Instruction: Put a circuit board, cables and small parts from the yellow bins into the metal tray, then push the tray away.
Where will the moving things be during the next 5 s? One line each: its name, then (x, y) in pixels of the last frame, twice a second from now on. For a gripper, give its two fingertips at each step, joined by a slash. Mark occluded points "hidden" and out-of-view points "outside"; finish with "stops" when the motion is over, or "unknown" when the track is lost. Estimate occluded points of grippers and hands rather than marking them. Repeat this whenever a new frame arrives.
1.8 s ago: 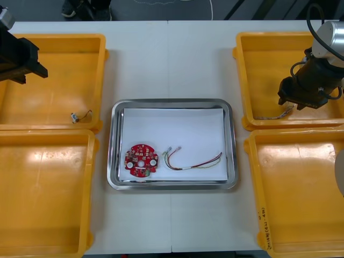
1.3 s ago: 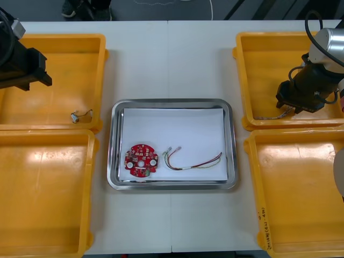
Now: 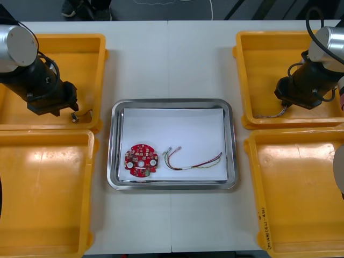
small silver motor with wires: (75, 117) (74, 118) (73, 118) (70, 114) (66, 108) (52, 95) (49, 85) (72, 82) (106, 93) (121, 110) (131, 128)
twisted black and white cable: (276, 112) (277, 105) (278, 99) (279, 99) (279, 100) (279, 100) (279, 100) (279, 100) (279, 100) stops
robot's left gripper: (80, 110)/(63, 114) (85, 116)/(69, 120) (78, 119)/(75, 120) (78, 116)/(74, 117) (72, 101)/(69, 101) (58, 86)/(55, 87) (57, 80)/(53, 81) (81, 76)/(78, 76) (111, 89)/(107, 90) (140, 107)/(136, 108) (144, 124)/(141, 124)
robot's right gripper: (282, 105)/(282, 105) (283, 94)/(283, 94) (287, 83)/(287, 84) (287, 86)/(288, 86) (280, 86)/(294, 90) (281, 87)/(296, 92) (274, 92)/(287, 101) (271, 95)/(284, 105) (269, 100)/(282, 109) (271, 103)/(278, 108) (274, 105)/(274, 105)

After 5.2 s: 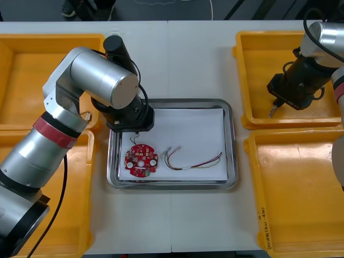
twisted black and white cable: (277, 103) (274, 95) (271, 87) (261, 80) (252, 83) (236, 86) (221, 96) (203, 110) (191, 123) (187, 128) (184, 131)
robot's left gripper: (143, 130)/(140, 130) (145, 129)/(142, 129) (150, 128)/(137, 128) (148, 127)/(131, 127) (136, 102)/(117, 105) (115, 84)/(96, 88) (86, 83)/(67, 87) (64, 88)/(45, 91) (65, 91)/(47, 94) (75, 96)/(58, 100) (82, 102)/(67, 106)
robot's right gripper: (274, 105)/(274, 105) (276, 96)/(276, 96) (271, 87)/(272, 87) (257, 81)/(258, 81) (252, 84)/(252, 84) (236, 88)/(237, 88) (223, 98)/(223, 97) (203, 107)/(203, 107) (192, 120)/(193, 120) (189, 126)/(189, 126) (187, 134)/(187, 132)

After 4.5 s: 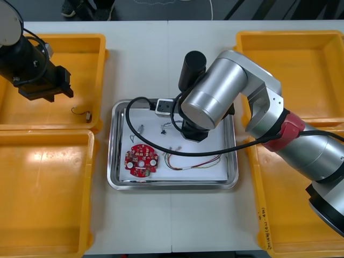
small silver motor with wires: (84, 114) (84, 114) (84, 114) (84, 114) (84, 115) (82, 115) (73, 111) (64, 106) stops
robot's left gripper: (75, 96)/(58, 100) (82, 102)/(67, 106) (83, 99)/(67, 103) (84, 107)/(69, 111) (80, 112)/(79, 112) (78, 109)/(78, 109) (67, 99)/(67, 99) (59, 94)/(58, 94) (68, 93)/(52, 97) (74, 96)/(58, 99) (75, 101)/(59, 104)
robot's right gripper: (189, 126)/(189, 126) (187, 134)/(187, 132) (186, 141)/(188, 126) (192, 132)/(196, 116) (218, 98)/(226, 83) (246, 89)/(258, 78) (265, 95)/(280, 87) (295, 120)/(311, 116) (296, 154)/(314, 151) (301, 166)/(320, 165) (305, 157)/(325, 158)

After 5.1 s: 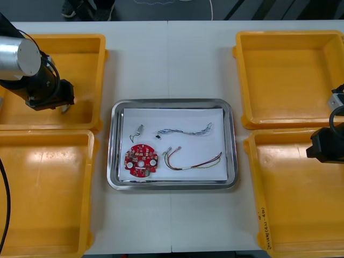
small silver motor with wires: (63, 106) hidden hidden hidden hidden hidden (122, 105) (142, 118) (146, 123) (144, 126) (143, 126)
robot's left gripper: (75, 103)/(59, 106) (75, 109)/(60, 110) (70, 109)/(66, 110) (68, 101)/(65, 102) (65, 88)/(60, 88) (90, 93)/(86, 93) (130, 104)/(125, 104) (153, 119)/(148, 119) (153, 123)/(149, 123) (152, 127)/(148, 127) (158, 129)/(143, 129)
robot's right gripper: (305, 156)/(325, 157) (301, 153)/(320, 155) (299, 154)/(318, 155) (293, 155)/(311, 156) (293, 156)/(311, 157) (292, 159)/(310, 160) (287, 166)/(305, 166) (285, 172)/(302, 170) (286, 175)/(303, 173) (288, 174)/(305, 172) (287, 173)/(305, 172)

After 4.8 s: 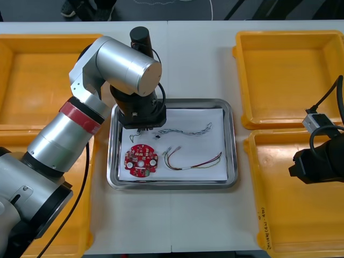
robot's left gripper: (154, 129)/(147, 129) (160, 127)/(143, 127) (149, 110)/(131, 109) (118, 98)/(99, 98) (77, 104)/(58, 104) (53, 125)/(35, 124) (32, 138)/(12, 138) (22, 150)/(1, 150) (21, 152)/outside stops
robot's right gripper: (288, 173)/(305, 172) (287, 173)/(305, 172) (287, 173)/(305, 172) (281, 175)/(299, 172) (250, 175)/(261, 162) (216, 178)/(223, 162) (197, 184)/(199, 166) (179, 188)/(180, 170) (172, 191)/(171, 174) (173, 191)/(172, 174) (175, 194)/(173, 177)

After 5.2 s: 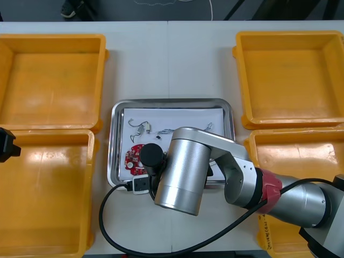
small silver motor with wires: (142, 126) (141, 125) (140, 123) (141, 116) (143, 106) (144, 98) (143, 89) (142, 82) (142, 74) (143, 66) (143, 61)
small silver motor with wires: (137, 132) (136, 131) (135, 130) (136, 122) (137, 112) (139, 103) (138, 94) (137, 85) hidden hidden hidden
twisted black and white cable: (184, 131) (183, 129) (182, 127) (182, 120) (183, 111) (184, 103) (182, 94) (181, 86) hidden hidden hidden
metal tray: (173, 144) (171, 141) (170, 138) (170, 131) (171, 121) (171, 112) (170, 103) (169, 95) (169, 87) (170, 79) (170, 74)
round red circuit board: (141, 161) (141, 159) (140, 158) (140, 149) (141, 137) (142, 128) (141, 119) (141, 110) (141, 102) (142, 93) (142, 88)
multicoloured cable: (189, 161) (189, 158) (188, 155) (188, 147) (188, 137) (188, 128) (187, 119) (187, 110) (187, 102) (187, 93) (187, 88)
robot's right gripper: (175, 194)/(173, 178) (174, 188)/(174, 182) (175, 186)/(174, 180) (174, 176)/(173, 170) (175, 165)/(174, 159) (175, 155)/(174, 150) (173, 145)/(173, 140) (173, 136)/(173, 132) (174, 125)/(174, 121) (173, 116)/(173, 111) (173, 108)/(173, 104)

